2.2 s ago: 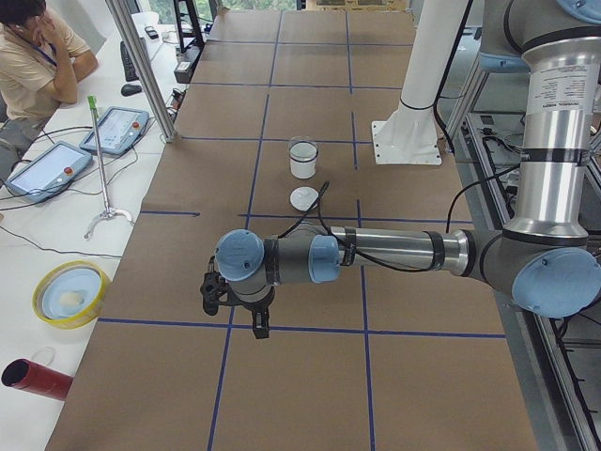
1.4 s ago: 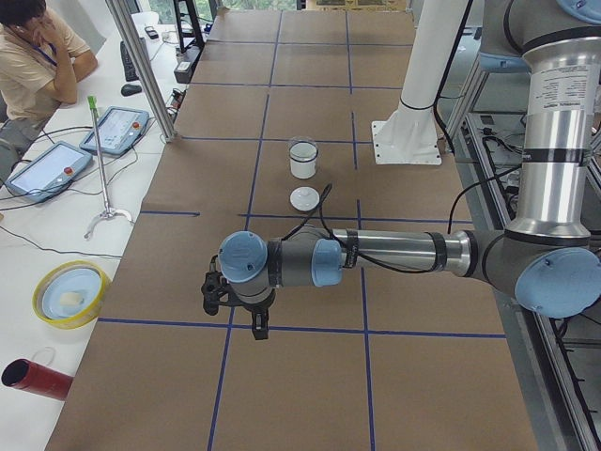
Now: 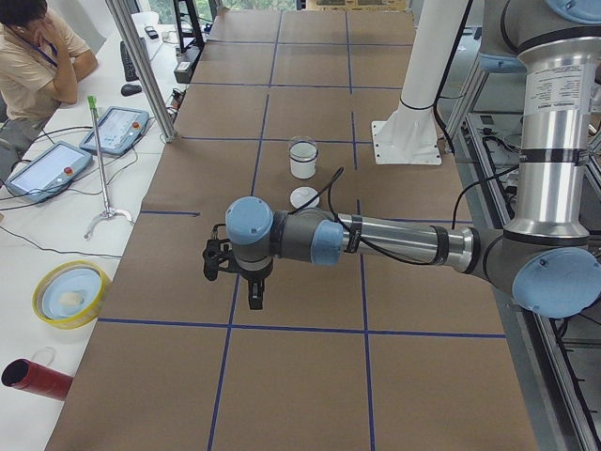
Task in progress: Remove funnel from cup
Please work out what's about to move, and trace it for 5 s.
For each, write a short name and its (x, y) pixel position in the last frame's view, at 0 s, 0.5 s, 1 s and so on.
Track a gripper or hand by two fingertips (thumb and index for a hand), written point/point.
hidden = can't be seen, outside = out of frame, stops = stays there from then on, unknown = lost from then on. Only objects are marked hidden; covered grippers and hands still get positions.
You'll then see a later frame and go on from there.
clear glass funnel: (303, 148) (303, 148) (303, 148) (303, 148) (303, 148) (303, 148) (303, 148) (303, 148) (294, 142) (282, 133) (264, 129)
robot's left gripper: (257, 302)/(259, 268) (248, 227)/(243, 201) (257, 178)/(245, 158) (279, 147)/(262, 134) (291, 145)/(273, 134) (300, 143)/(282, 135) (299, 147)/(283, 140) (293, 146)/(289, 144) (292, 141)/(292, 140) (282, 130)/(282, 129) (250, 117)/(250, 116)

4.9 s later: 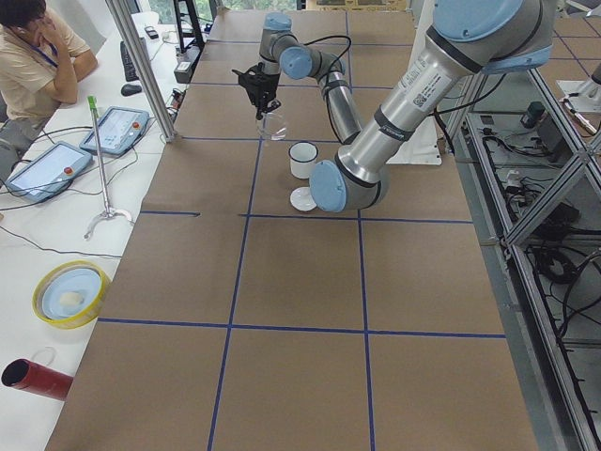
clear glass funnel: (272, 127) (239, 135) (220, 146) (219, 156) (226, 163) (233, 170) (236, 175) (233, 177) stops
robot's left gripper: (259, 120)/(258, 120) (228, 119)/(228, 118) (208, 134)/(207, 134) (213, 143)/(213, 142) (228, 155)/(228, 154) (231, 160)/(230, 159) (228, 162)/(228, 162) (224, 167)/(224, 166) (223, 168)/(222, 167) (231, 173)/(219, 154) (249, 172)/(235, 153)

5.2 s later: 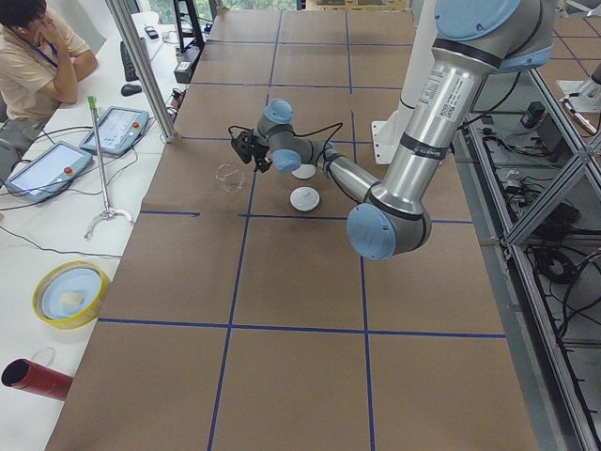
white round lid: (304, 198) (304, 198) (304, 198) (304, 198) (304, 198) (304, 193) (301, 176) (297, 157) (299, 152) stops
robot's left gripper: (255, 171)/(242, 153) (277, 175)/(263, 159) (297, 191)/(283, 177) (307, 196)/(295, 182) (310, 201)/(298, 188) (308, 196)/(302, 189) (304, 175)/(298, 169) (300, 153)/(294, 148) (301, 148)/(295, 143) stops

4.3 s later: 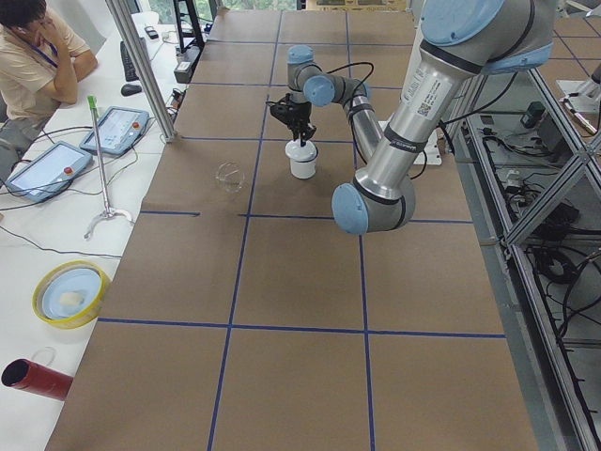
hand on the left: (38, 25)/(40, 18) (38, 25)/(40, 18) (37, 25)/(40, 18) (36, 25)/(38, 18) (25, 25)/(22, 18) outside outside outside outside outside outside
robot's left gripper: (303, 147)/(297, 143) (305, 146)/(299, 142) (306, 146)/(300, 142) (307, 146)/(301, 142) (310, 146)/(296, 136) (285, 147)/(275, 133) (248, 191)/(245, 170) (236, 281)/(244, 251) (238, 315)/(247, 282) stops

